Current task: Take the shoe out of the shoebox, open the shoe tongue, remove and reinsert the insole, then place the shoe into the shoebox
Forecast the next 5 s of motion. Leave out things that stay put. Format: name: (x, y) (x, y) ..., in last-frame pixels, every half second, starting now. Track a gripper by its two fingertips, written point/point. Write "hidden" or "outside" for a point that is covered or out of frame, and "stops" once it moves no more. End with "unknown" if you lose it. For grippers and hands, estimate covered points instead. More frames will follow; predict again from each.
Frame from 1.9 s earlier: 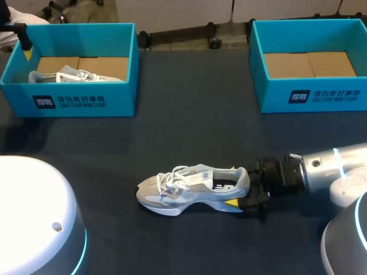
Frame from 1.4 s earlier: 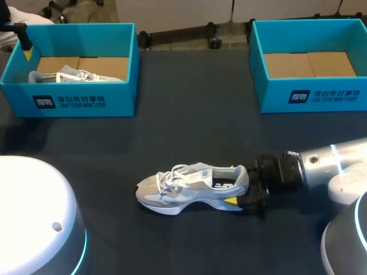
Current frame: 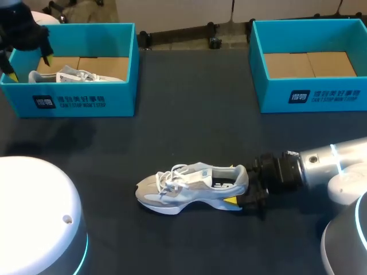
robot's left gripper: (46, 66)/(18, 80) (57, 84)/(40, 105) (58, 94)/(56, 112) (78, 106)/(96, 120) (77, 112)/(107, 116) (114, 138)/(149, 131) (150, 152)/(184, 147) (169, 150)/(203, 147) (181, 159)/(215, 158) (187, 168)/(219, 171) (182, 174)/(211, 181)

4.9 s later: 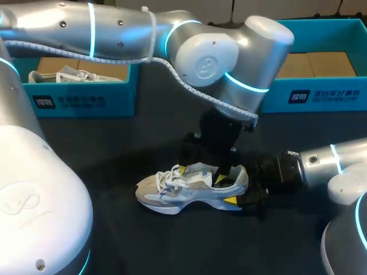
robot's left gripper: (182, 174)/(212, 180) (184, 175)/(205, 181) (189, 173)/(202, 178) (191, 173)/(196, 175) (183, 171)/(185, 171) (160, 172)/(162, 172) (148, 181)/(150, 181) (138, 187)/(149, 186) (139, 168)/(154, 168) (156, 140)/(166, 142) (178, 143)/(178, 143)

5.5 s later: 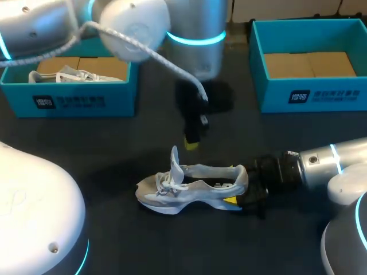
robot's left gripper: (190, 146)/(190, 147) (202, 164)/(202, 165) (207, 172)/(207, 172) (204, 180)/(204, 181) (200, 187)/(200, 188) (202, 190)/(202, 191) (197, 198)/(197, 198) (201, 196)/(201, 201) (199, 188)/(200, 198) (199, 185)/(200, 191) (198, 184)/(199, 185)

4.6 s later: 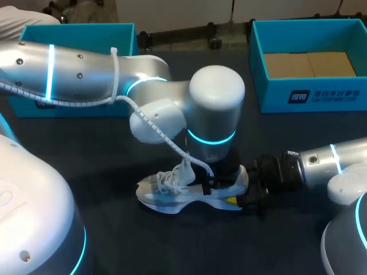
blue and black insole: (193, 190) (193, 188) (193, 185) (193, 183) (195, 180) (196, 179) (197, 179) (198, 179) hidden hidden hidden
robot's left gripper: (200, 186)/(200, 189) (199, 183)/(199, 184) (195, 181)/(195, 182) (195, 179)/(195, 180) (200, 172)/(200, 173) (196, 170)/(197, 176) (201, 163)/(203, 182) (209, 171)/(213, 190) (212, 173)/(217, 189) (216, 174)/(223, 189) (216, 176)/(223, 190)

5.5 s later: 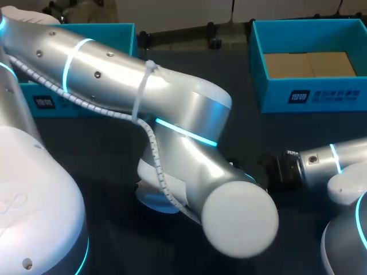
robot's left gripper: (220, 173)/(226, 184) (225, 179)/(225, 180) (227, 178)/(227, 179) (224, 173)/(224, 175) (219, 175)/(223, 187) (220, 176)/(223, 186) (221, 175)/(224, 184) (224, 175)/(225, 176) (227, 168)/(227, 170) (224, 173)/(227, 180) (222, 172)/(225, 180)

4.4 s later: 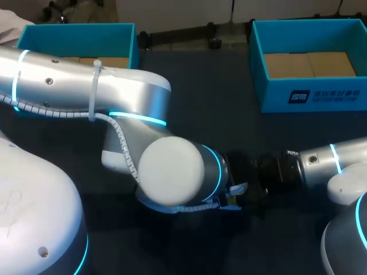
blue and black insole: hidden (206, 182) (209, 179) (215, 172) (222, 161) (232, 142) (230, 134) (220, 119) (210, 93) (203, 81) (196, 72)
robot's left gripper: (225, 171)/(227, 179) (222, 172)/(224, 180) (224, 173)/(224, 175) (234, 164)/(234, 166) (241, 147)/(242, 149) (250, 133)/(250, 134) (242, 118)/(242, 119) (242, 96)/(243, 97) (219, 73)/(219, 74) (199, 62)/(199, 63) (195, 50)/(195, 51)

